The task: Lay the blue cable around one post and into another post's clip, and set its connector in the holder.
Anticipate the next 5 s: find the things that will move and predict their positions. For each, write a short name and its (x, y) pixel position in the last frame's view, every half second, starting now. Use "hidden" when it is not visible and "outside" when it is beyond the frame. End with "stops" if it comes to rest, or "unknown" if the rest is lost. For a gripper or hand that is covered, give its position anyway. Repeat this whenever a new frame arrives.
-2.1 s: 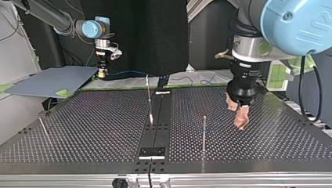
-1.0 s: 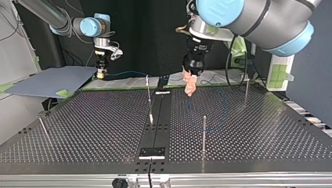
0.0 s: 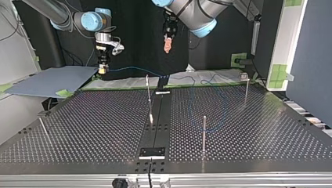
robot's left gripper: (168, 40) (172, 22) (181, 32) (178, 39) (174, 42) (173, 44) (168, 53) (166, 56) (163, 64) (164, 68) (160, 67)
robot's right gripper: (104, 70) (110, 70) (118, 68) (124, 66) (128, 65) (130, 64) (130, 64) (131, 64) (131, 64) (130, 64) (126, 63)

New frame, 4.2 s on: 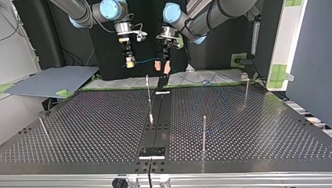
robot's left gripper: (162, 66) (163, 68) (158, 66) (156, 66) (155, 68) (153, 72) (152, 75) (154, 78) (158, 80) (161, 84) (165, 87)
robot's right gripper: (131, 64) (129, 64) (125, 62) (122, 62) (123, 62) (124, 64) (123, 67) (121, 70) (121, 71) (121, 72) (121, 74)

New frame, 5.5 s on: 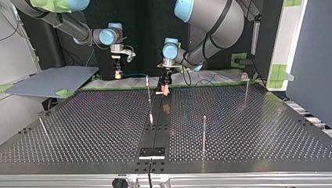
robot's left gripper: (165, 89) (164, 94) (165, 94) (162, 92) (165, 85) (167, 79) (168, 80) (162, 76) (160, 75) (159, 75) (157, 74)
robot's right gripper: (119, 75) (117, 77) (113, 81) stops

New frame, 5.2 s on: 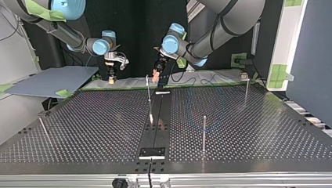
robot's left gripper: (156, 74) (156, 74) (156, 74) (153, 65) (144, 56) (164, 53) (176, 62) (194, 81) (212, 91) (213, 89) (213, 97)

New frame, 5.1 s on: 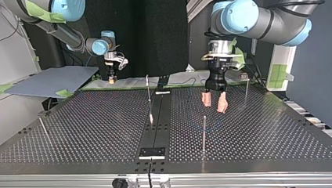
blue cable with connector: (190, 97) (190, 97) (193, 98) (192, 98) (194, 99) (193, 99) (190, 99) (184, 100) (178, 100) (173, 101) (169, 101)
robot's left gripper: (214, 99) (216, 105) (219, 116) (220, 120) (220, 129) (217, 128) (217, 128) stops
robot's right gripper: (113, 80) (113, 80) (113, 80) (113, 80) (113, 80) (110, 81) (98, 83) (84, 86) (75, 91) (58, 98) (44, 101)

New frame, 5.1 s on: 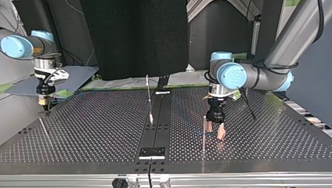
robot's right gripper: (46, 100) (48, 100) (41, 105) (42, 104) (42, 104) (43, 106) (44, 108) (43, 109) stops

